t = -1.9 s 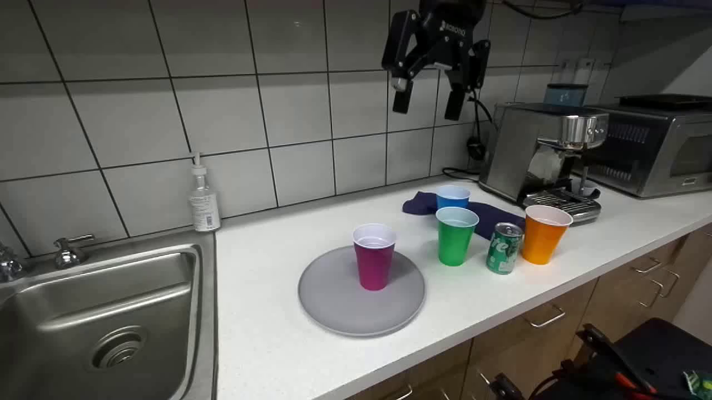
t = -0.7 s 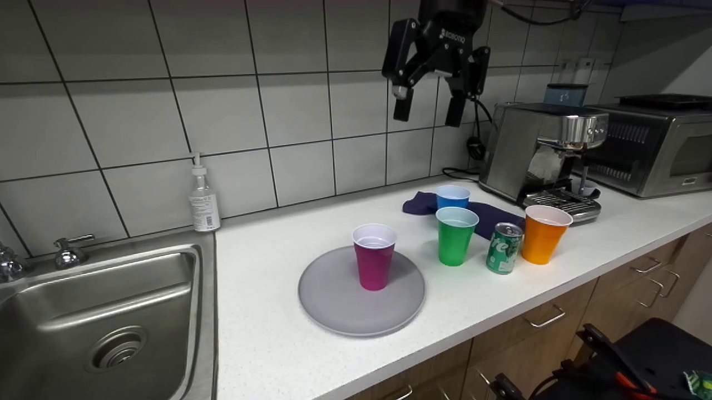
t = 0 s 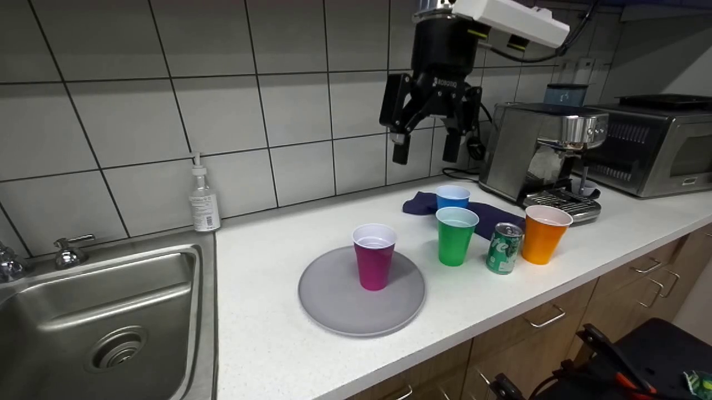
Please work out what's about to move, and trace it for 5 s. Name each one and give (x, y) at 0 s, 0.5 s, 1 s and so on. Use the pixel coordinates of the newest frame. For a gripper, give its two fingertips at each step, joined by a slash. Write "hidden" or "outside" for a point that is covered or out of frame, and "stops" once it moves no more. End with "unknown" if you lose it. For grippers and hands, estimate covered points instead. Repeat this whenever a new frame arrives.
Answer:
gripper: (446, 160)/(403, 163) (437, 175)/(397, 182) (430, 186)/(394, 195) (424, 189)/(393, 199) (414, 196)/(385, 204) (413, 204)/(386, 213) (409, 218)/(383, 228) (405, 229)/(379, 240) (400, 234)/(380, 243) (392, 240)/(387, 242) (389, 241)/(388, 241)

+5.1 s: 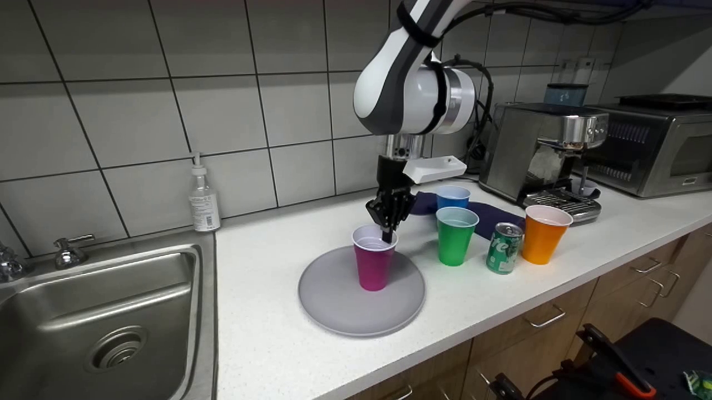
magenta plastic cup: (374, 257) (374, 248) (373, 232) (377, 222) (387, 211) (395, 209) (409, 200) (422, 188) (430, 180) (434, 178) (442, 177)
gripper: (389, 241)/(388, 241) (388, 233)/(387, 233) (388, 218)/(387, 218) (393, 207)/(392, 207) (403, 196)/(402, 197) (412, 193)/(411, 194) (426, 184)/(425, 184) (440, 174)/(439, 174) (449, 166)/(448, 166) (451, 166)/(449, 166) (460, 163)/(458, 164)

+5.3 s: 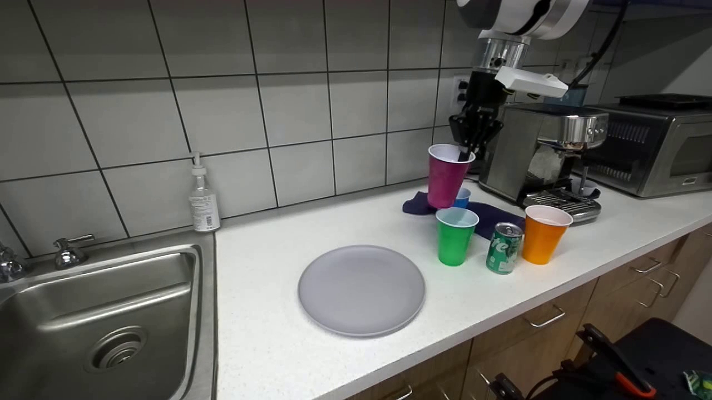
magenta plastic cup: (448, 176) (454, 178) (459, 181) (463, 183) (463, 187) (463, 192) (463, 197) (463, 203) (461, 209) (459, 214) (457, 223)
gripper: (465, 164)/(464, 164) (474, 165)/(472, 165) (479, 168)/(477, 168) (480, 169)/(478, 169) (480, 174)/(478, 174) (480, 181)/(478, 181) (480, 183)/(479, 183) (480, 191)/(479, 191) (478, 196)/(476, 196) (475, 202)/(474, 202) (473, 206)/(472, 206)

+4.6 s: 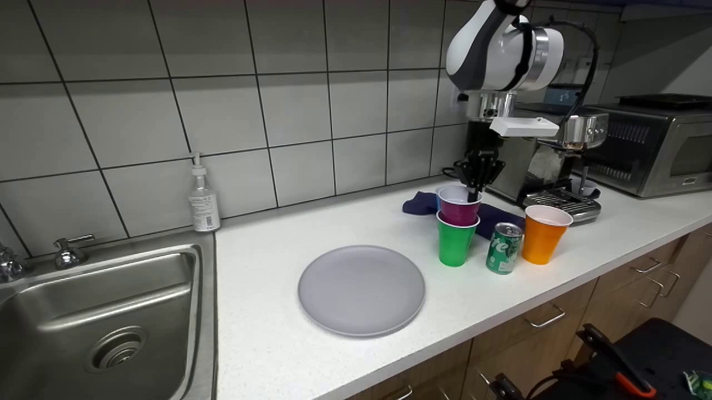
magenta plastic cup: (458, 214) (457, 226) (456, 232) stops
gripper: (475, 203)/(474, 203) (474, 206)/(471, 207) (480, 204)/(463, 207) (484, 199)/(457, 204) (484, 199)/(457, 204) (484, 199)/(456, 204) (482, 194)/(452, 197) (487, 193)/(453, 192) (493, 194)/(456, 190) (492, 197)/(456, 190) (491, 200)/(457, 192)

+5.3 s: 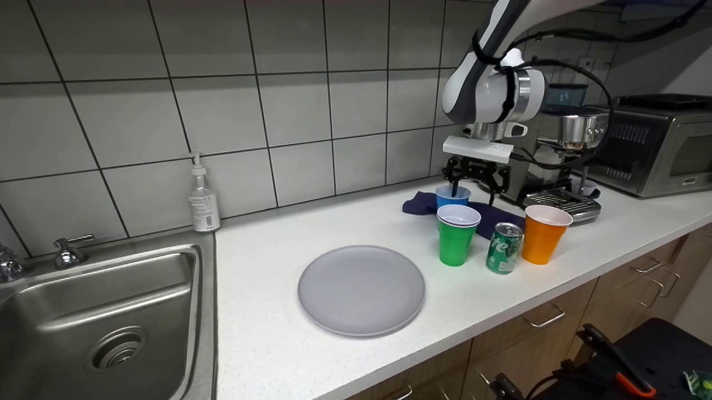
blue plastic cup: (452, 208) (452, 208) (452, 208) (454, 208) (454, 207) (453, 202) (452, 192) (454, 184) (457, 177) (460, 174) (463, 171)
gripper: (490, 205)/(456, 197) (489, 206)/(455, 199) (480, 208)/(464, 204) (471, 204)/(470, 204) (471, 204)/(470, 204) (469, 198)/(468, 198) (468, 190)/(467, 189) (471, 182)/(470, 181) (476, 174)/(474, 174) (480, 164)/(479, 163) (483, 159)/(482, 158)

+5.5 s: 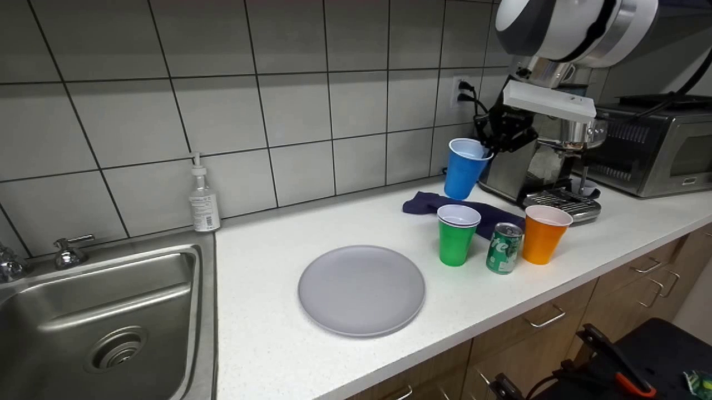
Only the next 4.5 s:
blue plastic cup: (465, 169) (464, 176) (463, 183) (462, 188) (463, 193) (464, 199) (464, 204) (465, 209) (465, 213) (464, 215)
gripper: (487, 163)/(485, 163) (486, 172)/(485, 172) (486, 177)/(484, 176) (484, 180)/(483, 180) (485, 185)/(483, 185) (485, 191)/(483, 191) (485, 198)/(484, 198) (486, 203)/(485, 203) stops

